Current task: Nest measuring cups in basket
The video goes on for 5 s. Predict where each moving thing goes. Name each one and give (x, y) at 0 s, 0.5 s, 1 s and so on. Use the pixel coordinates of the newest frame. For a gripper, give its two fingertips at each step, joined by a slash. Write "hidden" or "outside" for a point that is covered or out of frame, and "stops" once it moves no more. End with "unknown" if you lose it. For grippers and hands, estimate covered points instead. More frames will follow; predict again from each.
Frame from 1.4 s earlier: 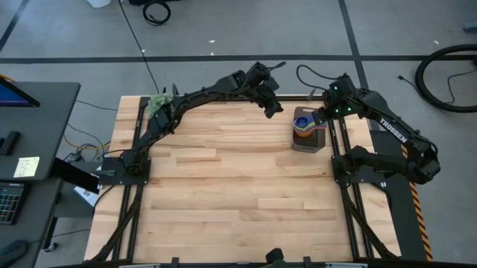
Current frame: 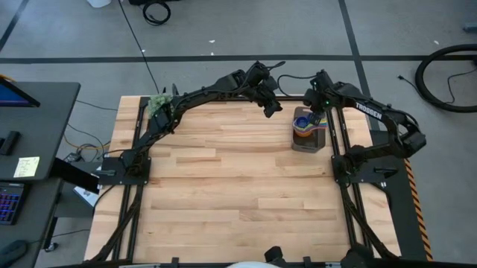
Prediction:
robot's right gripper: (312, 109)/(313, 107) (313, 113)/(313, 113) (316, 117)/(317, 117) (316, 108)/(316, 108) (317, 113)/(317, 113) (319, 122)/(319, 122) (318, 121)/(318, 121) (319, 121)/(319, 121) (319, 127)/(319, 127) (318, 134)/(318, 134) (319, 131)/(319, 131)

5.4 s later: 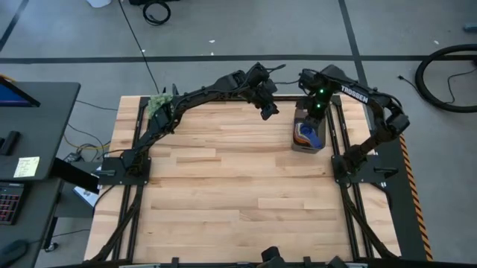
gray basket: (309, 130) (309, 130) (311, 125) (313, 119) (316, 115) stops
stack of colorful measuring cups: (306, 135) (306, 135) (309, 129) (312, 123) (315, 119) stops
robot's left gripper: (277, 107)/(279, 112) (271, 108)/(273, 113) (269, 106)/(271, 111) (271, 105)/(273, 110) (271, 103)/(273, 108) (271, 102)/(273, 107) (253, 86)/(256, 92) (200, 89)/(201, 97) (101, 96)/(102, 105) (56, 116)/(56, 117) (64, 145)/(64, 145)
robot's right gripper: (308, 130)/(308, 130) (302, 153)/(302, 153) (302, 156)/(302, 156) (306, 149)/(306, 149) (313, 140)/(313, 140) (320, 136)/(320, 136) (327, 120)/(327, 120) (339, 108)/(339, 108) (355, 106)/(355, 106) (356, 108)/(356, 108) (360, 117)/(360, 117)

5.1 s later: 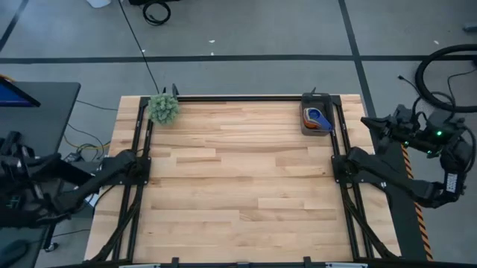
robot's left gripper: (63, 150)/(64, 150) (73, 159)/(73, 159) (113, 141)/(113, 141) (157, 127)/(157, 127) (174, 133)/(174, 134) (181, 139)/(181, 139) (181, 146)/(181, 147) stops
robot's right gripper: (359, 119)/(359, 119) (348, 120)/(348, 120) (327, 117)/(327, 117) (312, 122)/(312, 122) (304, 128)/(304, 127) (300, 134)/(301, 134) stops

